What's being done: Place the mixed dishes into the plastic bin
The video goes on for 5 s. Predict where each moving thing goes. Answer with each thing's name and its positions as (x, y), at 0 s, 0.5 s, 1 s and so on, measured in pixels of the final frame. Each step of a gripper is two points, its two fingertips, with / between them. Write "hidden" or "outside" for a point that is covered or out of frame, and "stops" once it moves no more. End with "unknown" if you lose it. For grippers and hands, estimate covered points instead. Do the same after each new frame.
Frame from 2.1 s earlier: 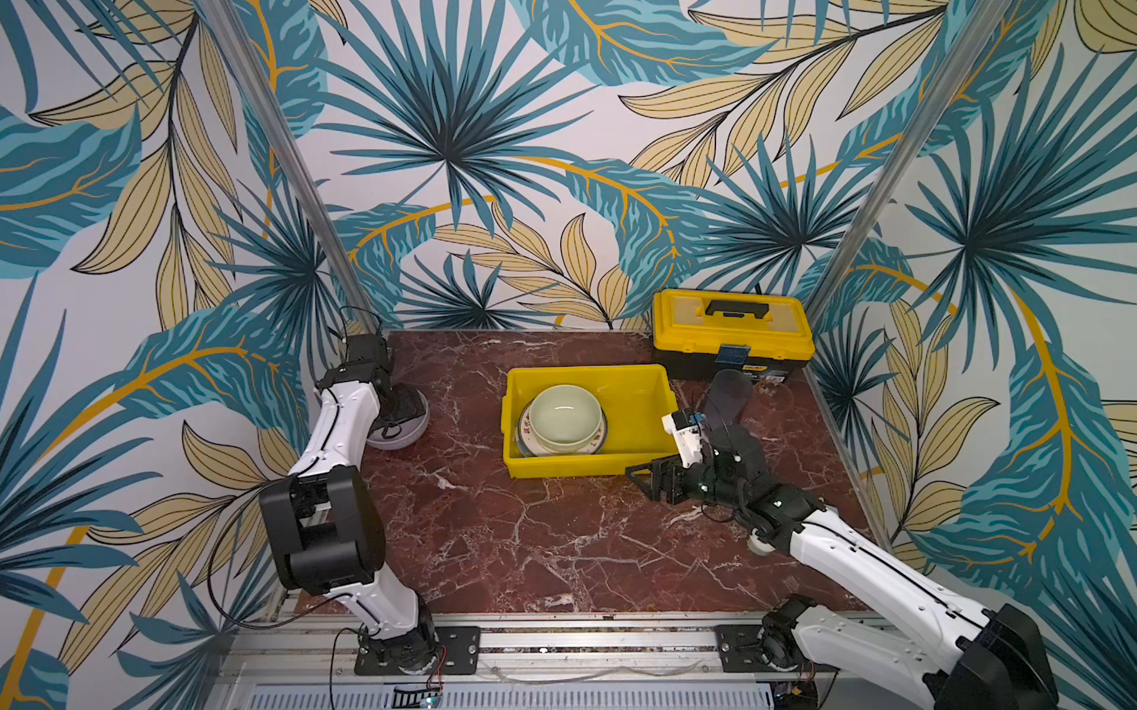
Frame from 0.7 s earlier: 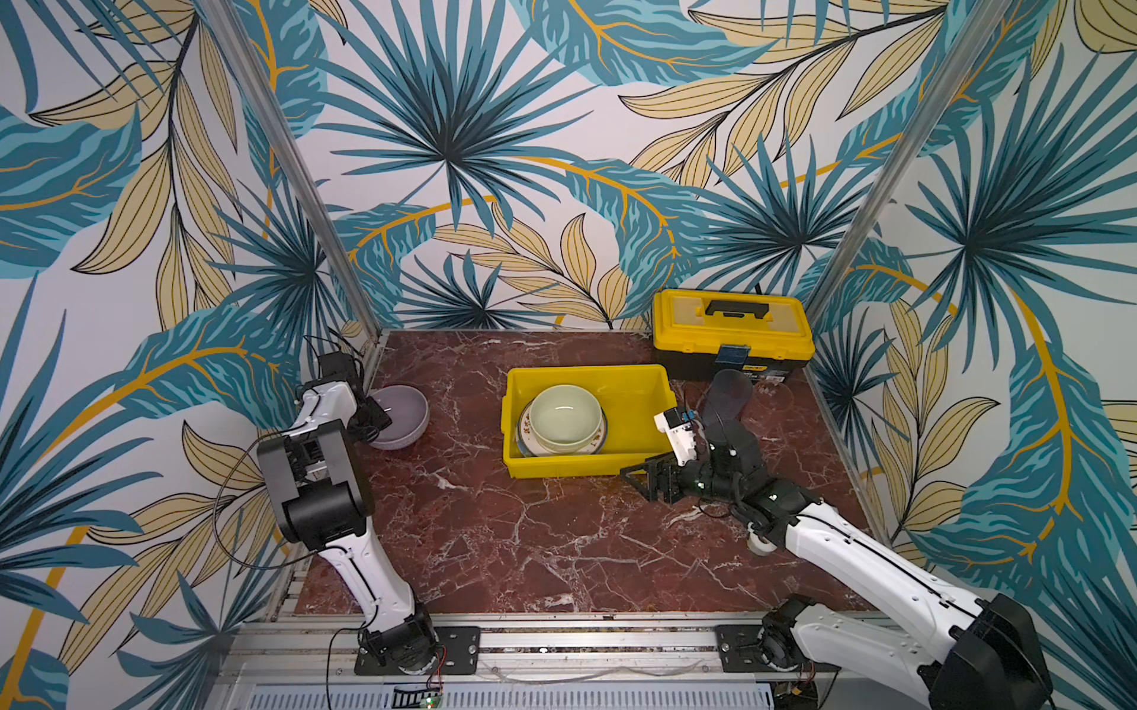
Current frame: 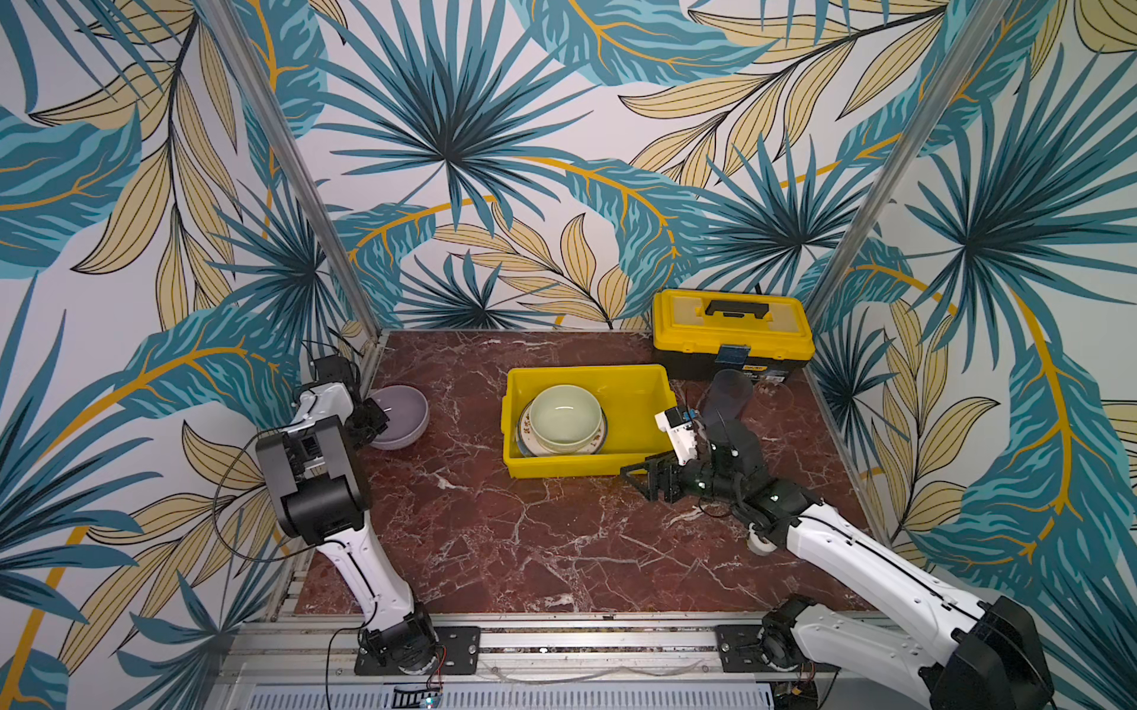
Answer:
lavender bowl: (396, 415) (405, 414) (420, 412) (440, 401) (465, 388) (499, 380) (538, 378) (568, 386) (572, 393) (571, 398) (570, 403)
robot's left gripper: (365, 442)/(377, 432) (373, 437)/(378, 434) (392, 432)/(395, 430) (403, 414)/(406, 412) (436, 400)/(439, 398) (470, 389)/(473, 388) (508, 382)/(511, 381) (537, 388)/(540, 388) (541, 394)/(544, 394) (541, 398)/(544, 398) (539, 404)/(543, 404)

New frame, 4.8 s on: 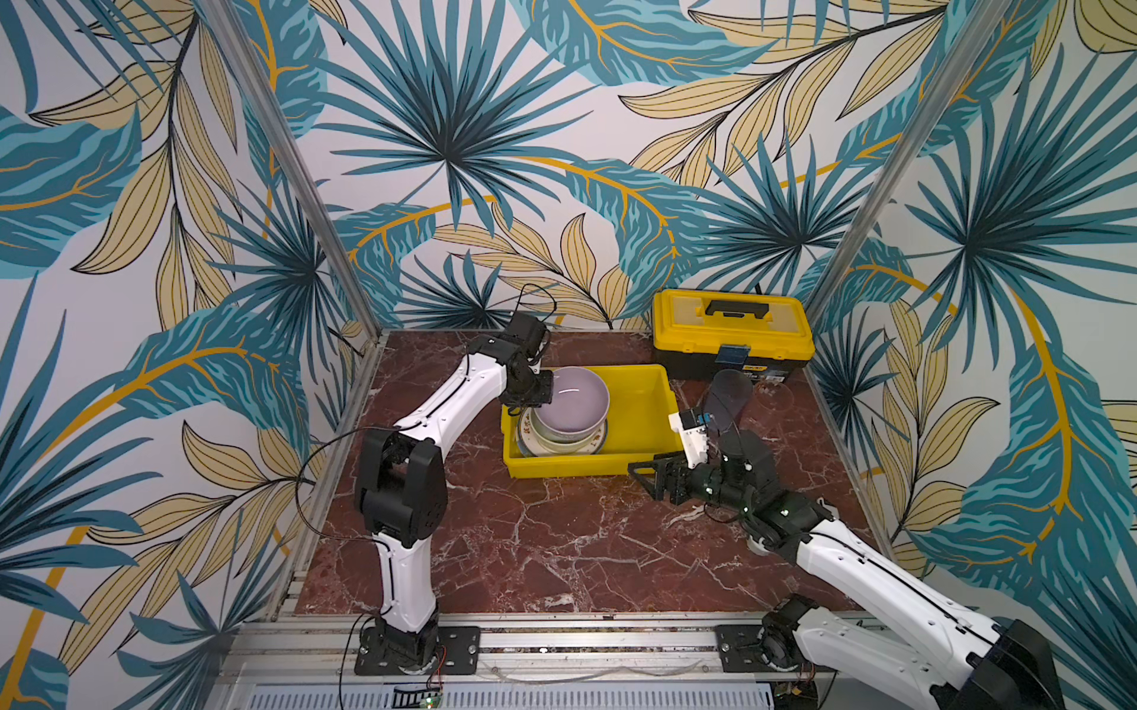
robot's left gripper: (540, 400)/(543, 400) (539, 405)/(542, 405) (538, 405)/(541, 405) (536, 407)/(542, 407) (536, 403)/(544, 404) (536, 399)/(541, 400) (535, 400)/(539, 400) (534, 403)/(538, 403) (531, 403)/(538, 404) (523, 393)/(541, 395) (505, 411)/(536, 414)
robot's right gripper: (630, 467)/(653, 459) (630, 468)/(654, 460) (630, 468)/(654, 460) (630, 467)/(654, 459) (630, 466)/(653, 458) (629, 467)/(653, 459) (629, 467)/(653, 459) (630, 467)/(653, 459) (630, 467)/(654, 459) (635, 461)/(661, 455) (668, 430)/(703, 427)

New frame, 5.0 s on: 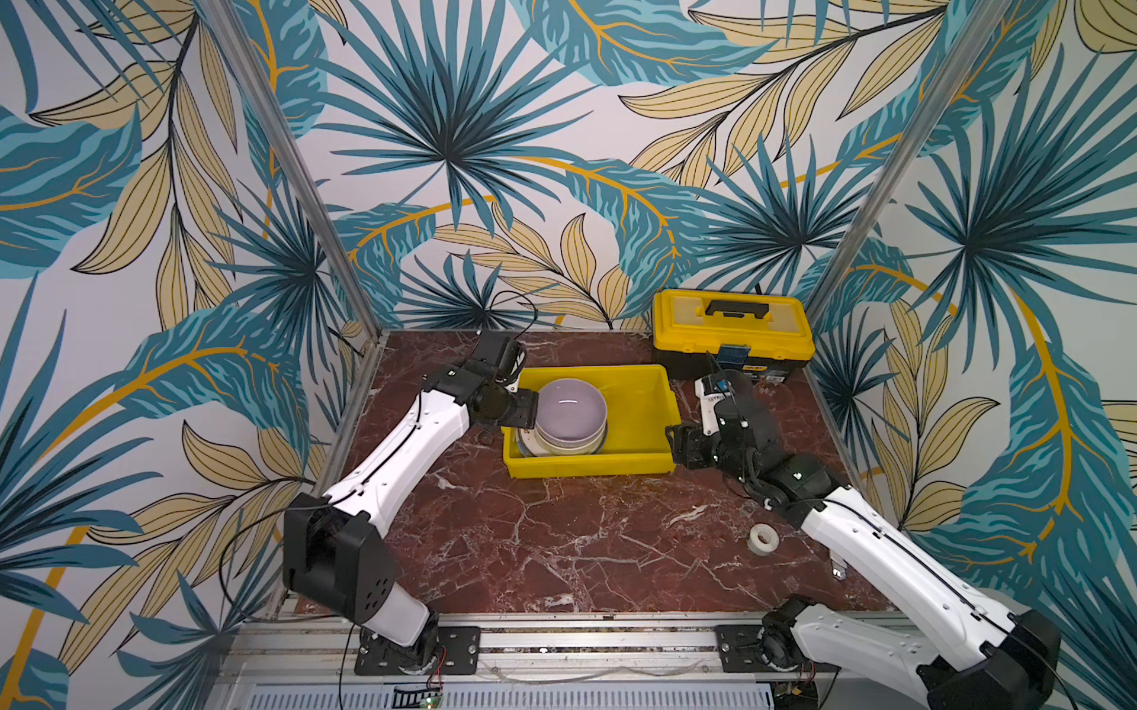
translucent gray cup: (725, 399) (725, 399) (725, 399) (725, 400) (724, 401) (721, 401) (723, 390) (710, 374) (682, 363) (658, 367) (648, 375)
robot's left gripper: (505, 411)/(536, 414) (477, 430)/(517, 436) (453, 438)/(501, 445) (451, 436)/(497, 441) stops
robot's right gripper: (668, 430)/(703, 427) (696, 400)/(728, 399) (706, 386)/(727, 385) (702, 385)/(717, 385) (706, 388)/(714, 387) (707, 388)/(709, 388) (712, 380)/(715, 380) (698, 365)/(700, 365) (670, 350)/(672, 350) (644, 363)/(646, 363) (636, 370)/(638, 369)

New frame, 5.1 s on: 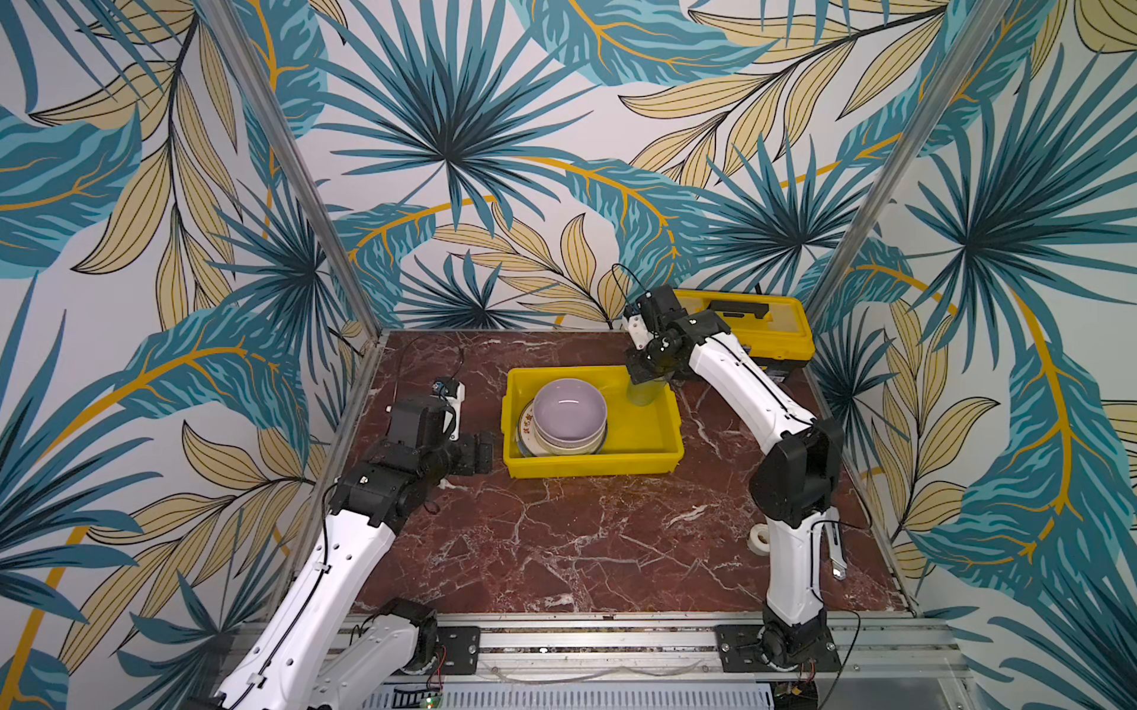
robot's right gripper: (635, 371)/(637, 370) (633, 371)/(635, 371) (632, 377)/(633, 376) (632, 376)/(635, 375) (629, 374)/(637, 371) (624, 374)/(638, 370) (629, 359)/(647, 354) (683, 347)/(704, 346) (774, 371)/(793, 376) (794, 393)/(809, 400) (783, 401)/(796, 407)

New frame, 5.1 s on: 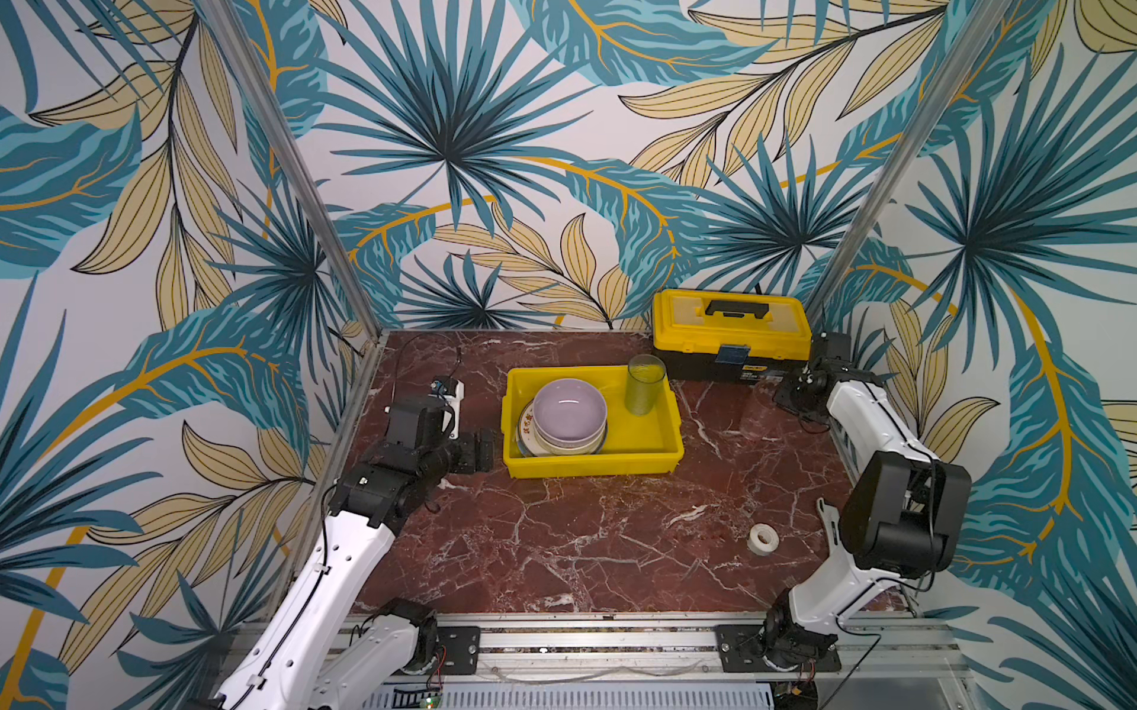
translucent pink cup: (764, 405) (759, 404) (748, 401) (717, 395) (694, 402) (676, 406) (670, 410) (663, 417) (661, 422) stops
robot's right gripper: (783, 402)/(794, 407) (784, 407)/(786, 408) (781, 400)/(783, 401) (739, 396)/(742, 396) (721, 400)/(723, 401) (699, 397)/(702, 397) (692, 401)/(695, 401) (681, 405)/(683, 405) (676, 414)/(678, 413) (673, 421)/(676, 420) (671, 422)/(677, 420)

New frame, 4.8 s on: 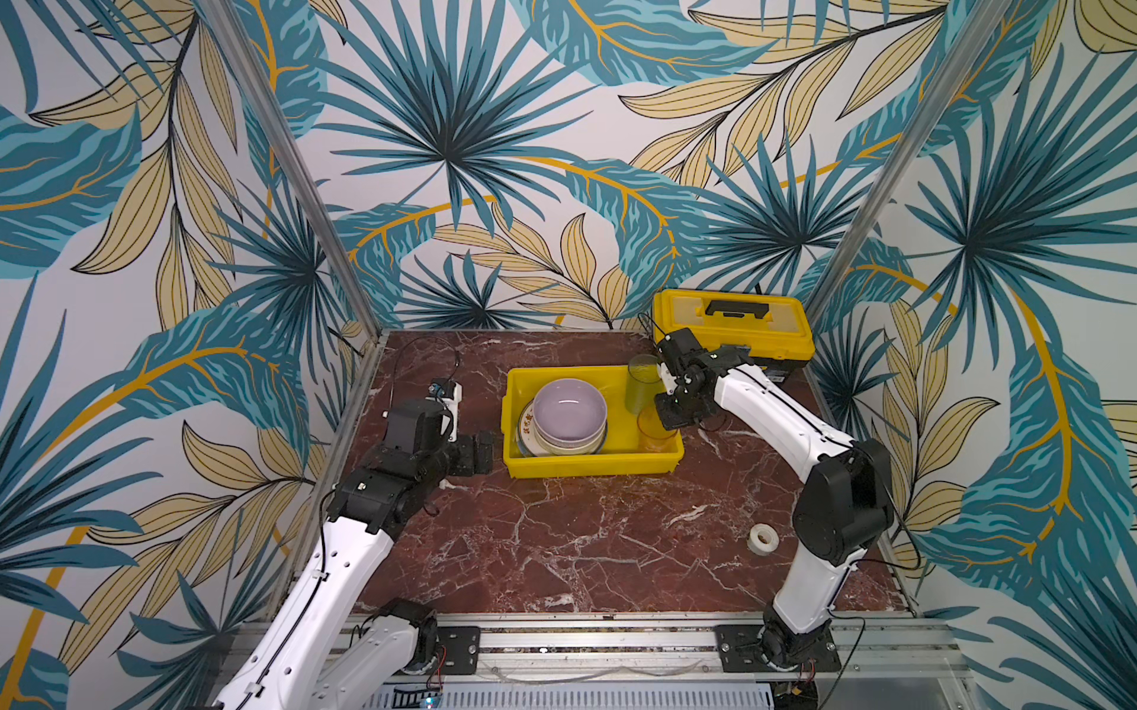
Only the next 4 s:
robot's left gripper: (444, 434)/(493, 437) (444, 435)/(493, 438) (444, 435)/(493, 438) (439, 433)/(489, 437) (429, 425)/(481, 427) (417, 423)/(468, 419) (400, 438)/(448, 429) (403, 433)/(449, 426) (409, 429)/(453, 422)
robot's right gripper: (672, 421)/(676, 420) (670, 422)/(677, 420) (669, 419)/(685, 416) (678, 402)/(705, 397) (706, 405)/(754, 401) (726, 410)/(777, 414) (740, 418)/(788, 429) (742, 424)/(788, 437) (736, 423)/(780, 434)

